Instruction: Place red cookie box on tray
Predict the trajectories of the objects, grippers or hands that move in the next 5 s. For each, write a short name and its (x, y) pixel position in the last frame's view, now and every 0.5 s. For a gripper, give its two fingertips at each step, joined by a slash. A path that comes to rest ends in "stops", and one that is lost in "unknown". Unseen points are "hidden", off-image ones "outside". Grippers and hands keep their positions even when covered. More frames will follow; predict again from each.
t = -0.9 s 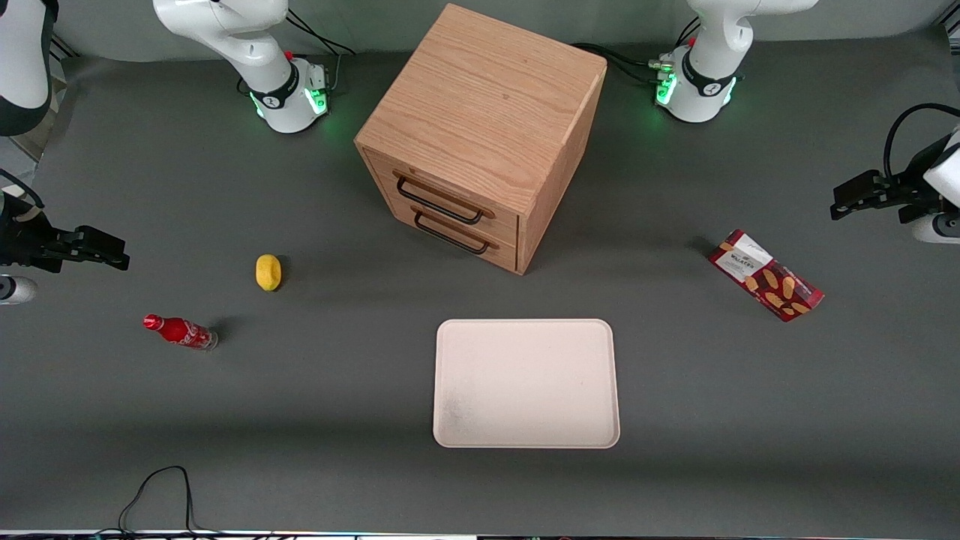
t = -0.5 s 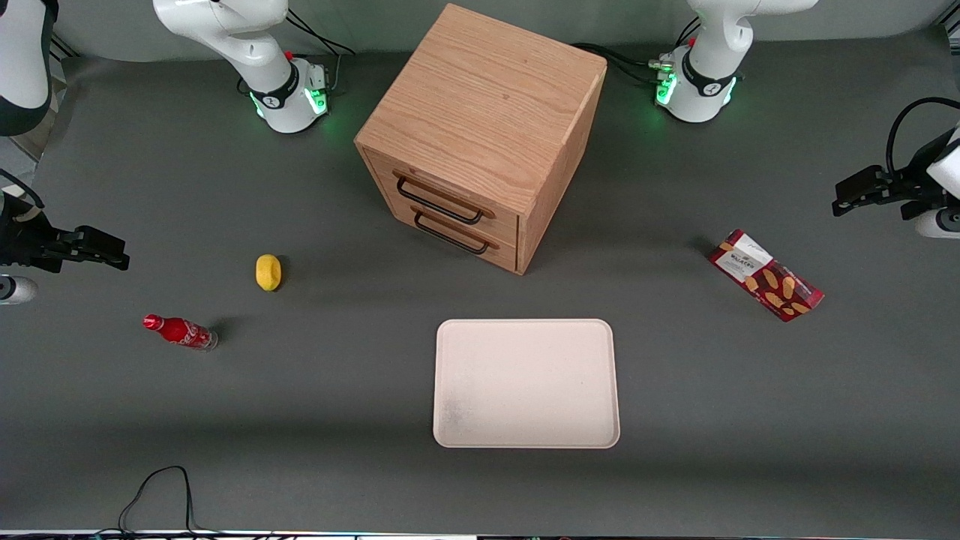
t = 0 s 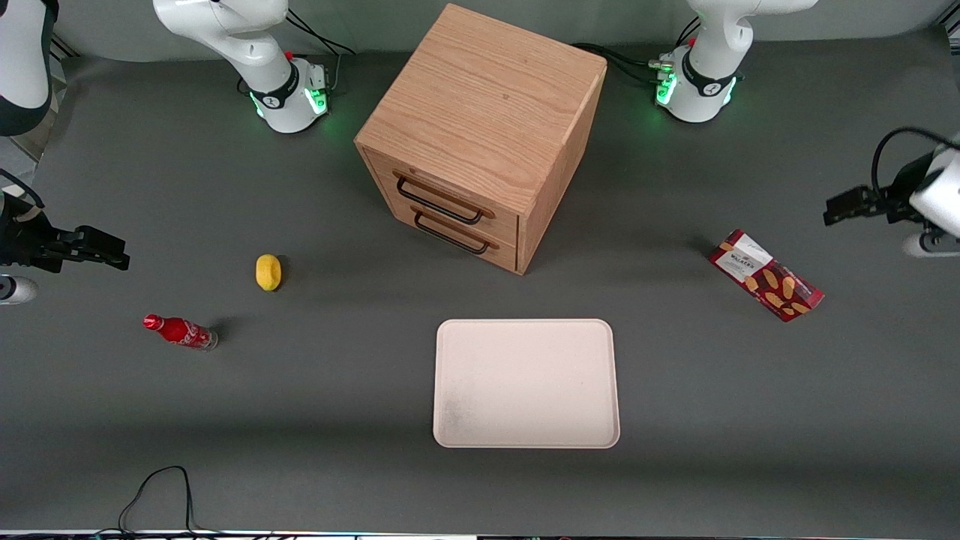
red cookie box: (766, 276) (766, 276) (766, 276) (764, 278) (735, 293) (691, 315) (646, 351) (612, 365) (604, 371) (603, 377) (602, 381)
right gripper: (823, 219)/(826, 201) (784, 279)/(786, 270) (767, 291)/(780, 273) (761, 293)/(775, 276) (733, 303)/(747, 289) (687, 321)/(704, 307) (634, 350)/(654, 345) (600, 365)/(621, 361) (628, 357)/(642, 350) (671, 344)/(676, 334) (696, 336)/(696, 324)

